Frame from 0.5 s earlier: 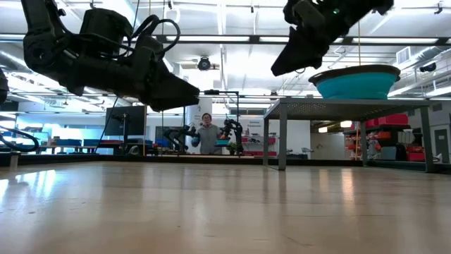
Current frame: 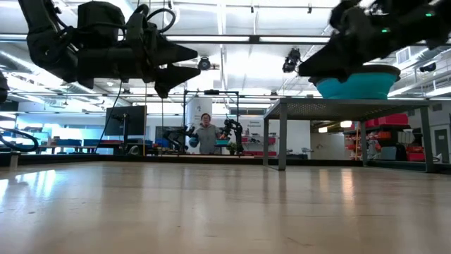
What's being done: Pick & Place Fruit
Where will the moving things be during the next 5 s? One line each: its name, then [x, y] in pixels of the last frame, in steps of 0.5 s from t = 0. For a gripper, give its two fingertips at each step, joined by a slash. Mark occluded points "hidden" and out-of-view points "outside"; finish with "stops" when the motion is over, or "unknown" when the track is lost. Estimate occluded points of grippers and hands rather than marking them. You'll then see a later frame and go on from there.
robot's left gripper: [201, 72]/[198, 56] [179, 57]/[179, 55] [152, 58]/[152, 58] [144, 56]/[144, 56] [125, 62]/[125, 62] [115, 56]/[114, 56] [114, 53]/[114, 53] [114, 53]/[114, 53] [111, 46]/[110, 46] [110, 40]/[110, 40] [111, 42]/[111, 41]
robot's right gripper: [296, 70]/[297, 74] [336, 71]/[335, 75] [346, 77]/[344, 81] [351, 65]/[348, 70] [356, 75]/[354, 79] [356, 77]/[356, 77] [354, 66]/[354, 66] [347, 68]/[347, 68] [346, 65]/[346, 65] [351, 75]/[351, 75] [354, 69]/[354, 69]

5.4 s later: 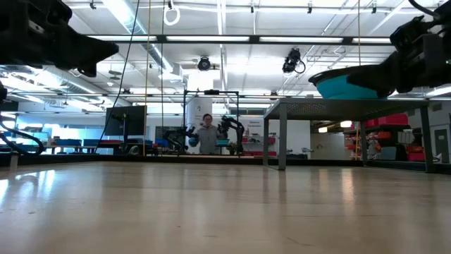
robot's right gripper: [347, 80]/[347, 80] [353, 72]/[353, 72] [353, 76]/[353, 76] stops

